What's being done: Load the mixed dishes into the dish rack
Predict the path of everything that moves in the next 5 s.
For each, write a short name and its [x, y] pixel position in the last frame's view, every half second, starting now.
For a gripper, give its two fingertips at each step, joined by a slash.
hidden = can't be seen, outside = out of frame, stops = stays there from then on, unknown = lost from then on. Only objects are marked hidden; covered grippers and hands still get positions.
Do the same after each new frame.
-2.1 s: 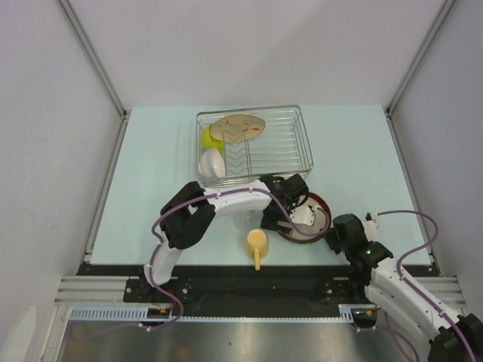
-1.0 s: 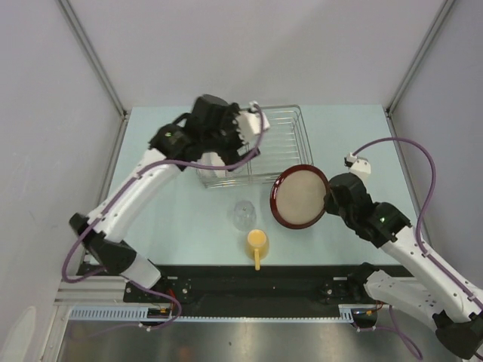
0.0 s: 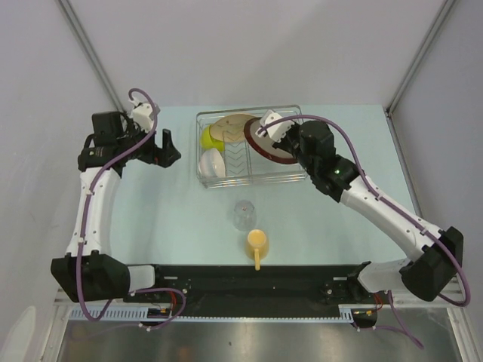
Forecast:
red-rimmed plate: [272, 140] [264, 140] [259, 144] [252, 146] [238, 152] [237, 153] [236, 151] stops
robot's left gripper: [158, 147]/[180, 155] [159, 151]/[181, 158] [160, 152]/[181, 159] [161, 156]/[182, 162] [160, 157]/[181, 162] [159, 158]/[180, 163] [159, 158]/[180, 163] [159, 159]/[180, 164] [154, 162]/[176, 171] [153, 165]/[176, 175] [153, 166]/[176, 175]
robot's right gripper: [286, 124]/[286, 124] [271, 127]/[271, 127] [263, 131]/[263, 131] [254, 129]/[254, 129] [238, 139]/[238, 139] [235, 143]/[235, 143] [229, 140]/[230, 132] [244, 130]/[252, 116] [247, 202]/[260, 188] [238, 227]/[255, 210] [239, 223]/[258, 206]

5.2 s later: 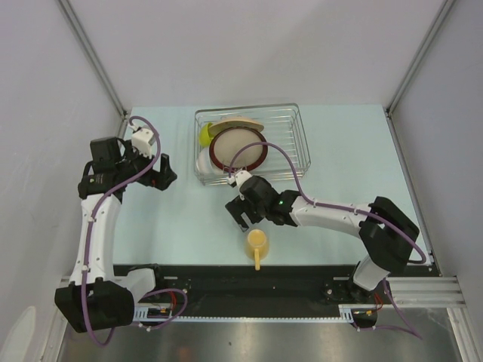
clear drinking glass: [244, 215] [244, 215] [244, 215] [248, 183] [255, 171] [284, 124] [300, 78] [291, 97] [284, 124] [280, 129] [280, 130]
robot's left gripper: [153, 166]/[176, 175] [153, 166]/[176, 175] [152, 166]/[175, 176] [158, 166]/[180, 176] [163, 168]/[183, 177] [163, 168]/[183, 177] [162, 168]/[182, 177] stops
robot's right gripper: [238, 222]/[257, 205] [236, 219]/[250, 207] [236, 219]/[251, 207] [249, 170]/[259, 170] [259, 161]/[256, 172] [282, 145]/[276, 160] [309, 55]/[321, 61] [276, 126]/[294, 125] [276, 118]/[294, 114] [272, 127]/[290, 123] [272, 132]/[289, 129]

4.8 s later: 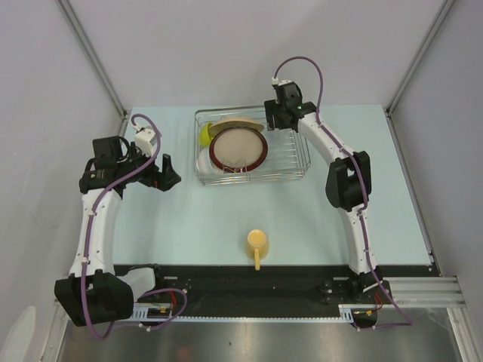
yellow mug: [257, 245] [257, 245] [257, 245] [257, 245] [257, 245] [257, 245] [257, 245] [257, 245] [257, 245] [278, 208] [293, 158]
robot's right gripper: [272, 126]/[289, 123] [273, 131]/[290, 129] [272, 130]/[294, 127] [274, 132]/[301, 128] [253, 236]/[278, 221] [246, 249]/[270, 234] [246, 242]/[269, 230] [244, 247]/[267, 235] [246, 247]/[266, 237] [262, 221]/[284, 214] [291, 149]/[314, 149]

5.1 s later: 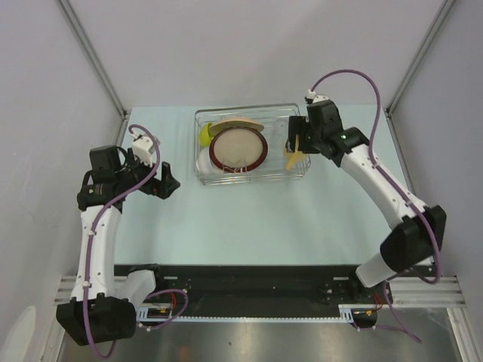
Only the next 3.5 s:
yellow mug: [295, 149] [284, 143] [284, 151] stops
robot's right gripper: [288, 145]/[311, 145] [276, 138]/[297, 137] [276, 150]/[296, 148] [275, 152]/[294, 151] [273, 154]/[296, 152] [275, 146]/[300, 143] [277, 179]/[306, 172] [280, 204]/[309, 197]

